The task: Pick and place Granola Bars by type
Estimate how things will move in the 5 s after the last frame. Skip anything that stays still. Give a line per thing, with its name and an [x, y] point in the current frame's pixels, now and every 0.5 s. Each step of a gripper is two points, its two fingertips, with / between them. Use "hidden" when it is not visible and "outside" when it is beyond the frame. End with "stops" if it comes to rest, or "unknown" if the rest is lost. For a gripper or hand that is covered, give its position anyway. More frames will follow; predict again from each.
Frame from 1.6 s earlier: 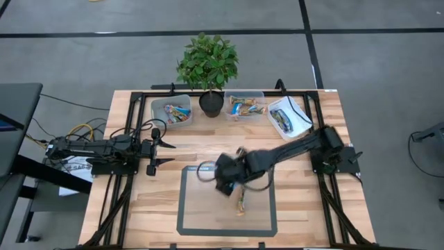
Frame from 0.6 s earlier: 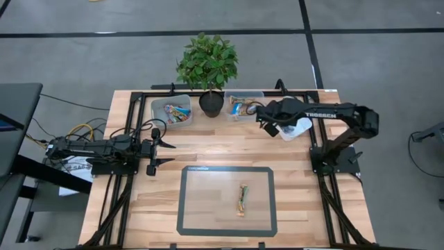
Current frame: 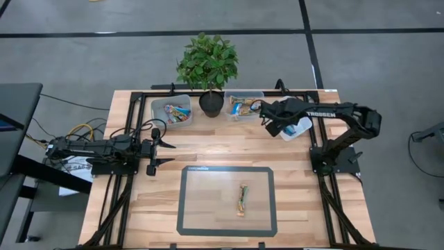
gold-wrapped granola bar: [242, 199] [242, 199] [242, 199] [242, 199] hidden hidden [223, 178] hidden hidden [245, 103] [245, 103]
robot's right gripper: [281, 122]/[288, 117] [254, 144]/[262, 136] [249, 178]/[244, 165] [248, 193]/[237, 190] [247, 195]/[235, 193] [246, 196]/[243, 195] [228, 179]/[227, 177] [236, 110]/[237, 109] [247, 101]/[248, 99] [244, 108]/[248, 98] [253, 149]/[253, 136]

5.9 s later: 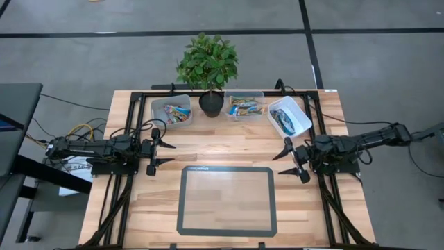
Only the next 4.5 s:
robot's right gripper: [278, 173]/[272, 160] [277, 166]/[273, 153] [276, 156]/[274, 143] stops

